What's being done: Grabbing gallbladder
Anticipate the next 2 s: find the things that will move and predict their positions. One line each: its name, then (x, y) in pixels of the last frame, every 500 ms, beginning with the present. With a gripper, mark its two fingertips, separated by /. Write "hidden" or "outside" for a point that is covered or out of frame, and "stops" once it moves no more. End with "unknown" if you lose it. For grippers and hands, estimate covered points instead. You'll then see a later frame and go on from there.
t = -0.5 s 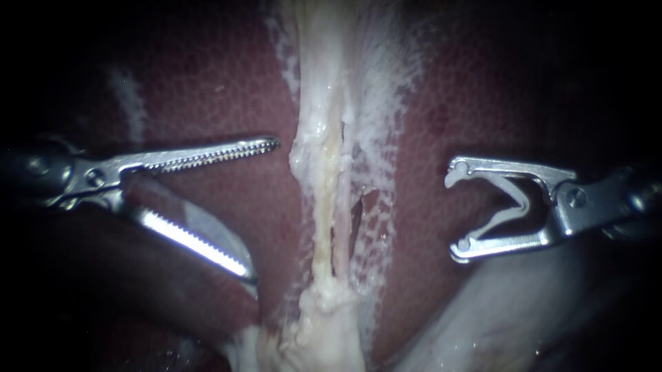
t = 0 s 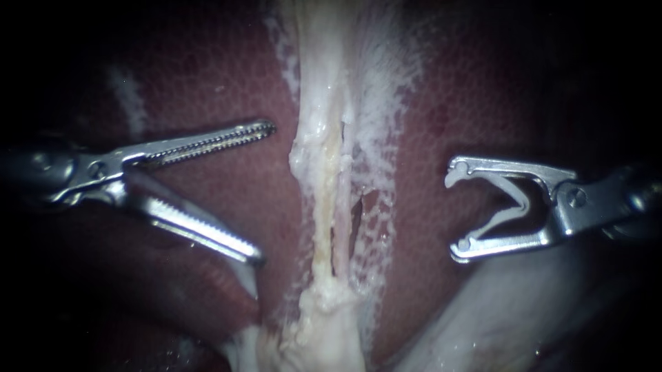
left gripper: (273, 127)/(261, 258) (288, 121)/(284, 244) (306, 134)/(315, 225) (315, 143)/(326, 195) (319, 148)/(324, 158)

